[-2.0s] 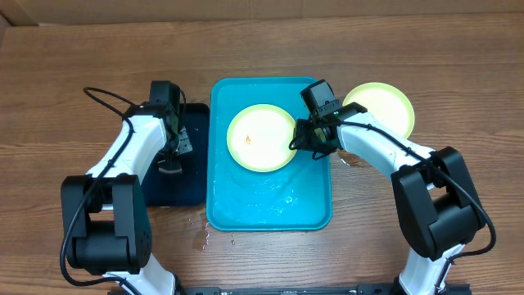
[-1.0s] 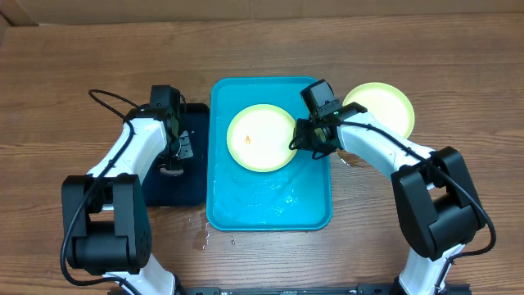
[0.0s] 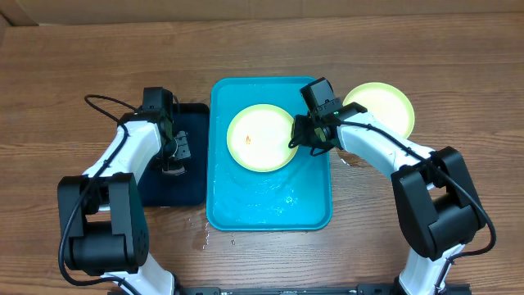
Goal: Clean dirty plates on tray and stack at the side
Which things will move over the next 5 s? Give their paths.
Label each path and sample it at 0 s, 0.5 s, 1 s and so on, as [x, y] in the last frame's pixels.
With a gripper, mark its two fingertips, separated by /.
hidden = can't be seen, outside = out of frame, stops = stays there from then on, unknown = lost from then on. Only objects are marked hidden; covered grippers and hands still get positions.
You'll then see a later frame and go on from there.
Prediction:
yellow-green plate: [262, 138] [262, 138] [259, 138] [256, 144] [254, 148] [253, 148] stops
green and pink sponge: [174, 165] [163, 142] [160, 135] [198, 134] [238, 138] [237, 143] [236, 147] [235, 148] [233, 136] [231, 141] [233, 146]
robot's left gripper: [172, 159]/[173, 159] [154, 133]/[154, 133] [159, 137]/[159, 137] [183, 128]/[184, 128] [236, 140]/[236, 140] [238, 138]/[238, 138] [236, 145]/[236, 145] [234, 148]/[235, 148] [233, 134]/[233, 134] [230, 139]/[230, 139] [231, 144]/[231, 144]
robot's right gripper: [294, 138]/[307, 140] [292, 132]/[304, 134] [286, 150]/[296, 151] [291, 153]/[292, 153] [287, 154]/[291, 155] [286, 154]/[291, 155] [285, 151]/[293, 152] [288, 149]/[288, 149] stops

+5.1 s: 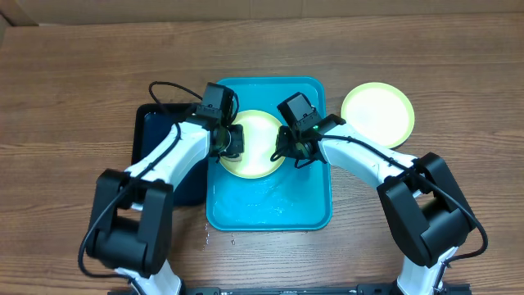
yellow-green plate: [253, 144] [254, 143] [252, 144] [253, 144] [253, 146] [255, 155] stops
green and pink sponge: [233, 147] [242, 144] [238, 134] [245, 142] [249, 127] [246, 142] [242, 156] [256, 139] [247, 137] [242, 152] [245, 143]
robot's left gripper: [231, 146]/[231, 146] [247, 145]/[247, 145] [246, 130]/[246, 130] [238, 146]/[239, 146] [256, 124]/[256, 124] [247, 142]/[247, 142] [243, 155]/[244, 155] [264, 153]/[264, 153] [246, 137]/[246, 137] [248, 154]/[248, 154] [252, 142]/[252, 142]
robot's right gripper: [288, 150]/[288, 150] [288, 150]/[289, 150] [290, 151]/[290, 151] [290, 151]/[290, 151] [290, 152]/[290, 152] [292, 161]/[292, 161] stops

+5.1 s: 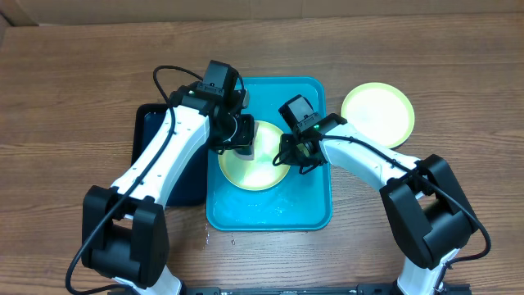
green and pink sponge: [246, 142] [244, 153] [255, 149] [242, 140] [242, 146] [258, 155] [224, 137] [180, 161] [179, 176] stops
robot's left gripper: [245, 143]/[245, 143] [237, 162]/[237, 162] [259, 152]/[259, 152] [230, 133]/[230, 133] [237, 154]/[238, 154] [259, 157]/[259, 157] [222, 140]/[223, 140] [179, 161]/[179, 161] [174, 177]/[185, 174] [172, 159]/[191, 156] [139, 141]/[187, 133]

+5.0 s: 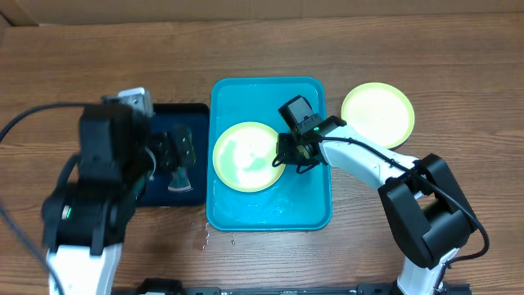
yellow-green plate: [249, 157] [250, 154] [247, 109] [188, 120] [162, 113] [150, 86] [138, 58] [141, 60] [145, 62] [156, 73] [205, 90]
robot's left gripper: [139, 141]/[187, 133] [136, 145]/[185, 137] [145, 142]/[192, 134] [163, 137]/[205, 129] [149, 145]/[198, 139] [135, 153]/[186, 146] [139, 148]/[190, 140] [148, 142]/[196, 134] stops
robot's right gripper: [283, 158]/[290, 158] [287, 156]/[287, 156] [283, 114]/[283, 114] [230, 120]/[230, 120] [207, 108]/[208, 108] [198, 75]/[198, 75] [190, 52]/[190, 52] [190, 52]/[190, 52] [193, 52]/[193, 52] [207, 71]/[207, 71] [244, 93]/[244, 93]

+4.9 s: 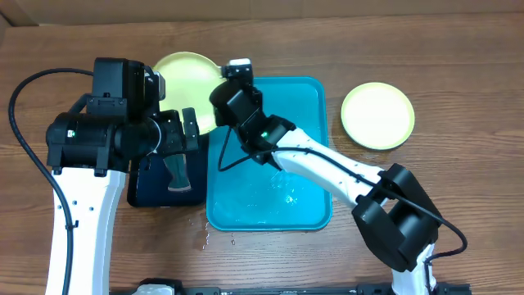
yellow-green plate: [187, 94] [274, 73] [367, 91] [391, 113] [385, 114] [379, 115] stops
robot's right gripper: [233, 93]/[233, 93] [319, 86]/[319, 86] [404, 110]/[404, 110] [423, 136]/[423, 136] [402, 134]/[421, 147] [386, 131]/[410, 142] [371, 127]/[394, 136] [343, 129]/[377, 130] [345, 129]/[378, 130] [345, 129]/[379, 130] [347, 122]/[382, 122]

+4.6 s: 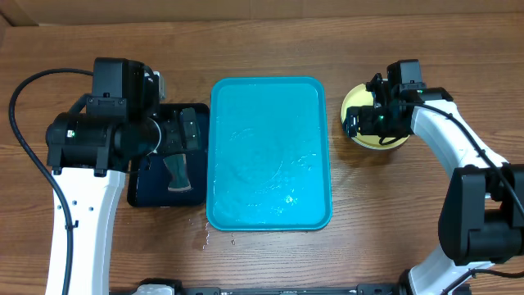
robot's right gripper: [345, 129]/[379, 130] [351, 112]/[388, 111] [379, 92]/[430, 82] [411, 122]/[476, 105] [441, 203]/[521, 180] [421, 202]/[492, 182] [414, 168]/[480, 151] [394, 160]/[445, 147] [380, 161]/[423, 154] [373, 169]/[417, 161] [373, 170]/[418, 161]

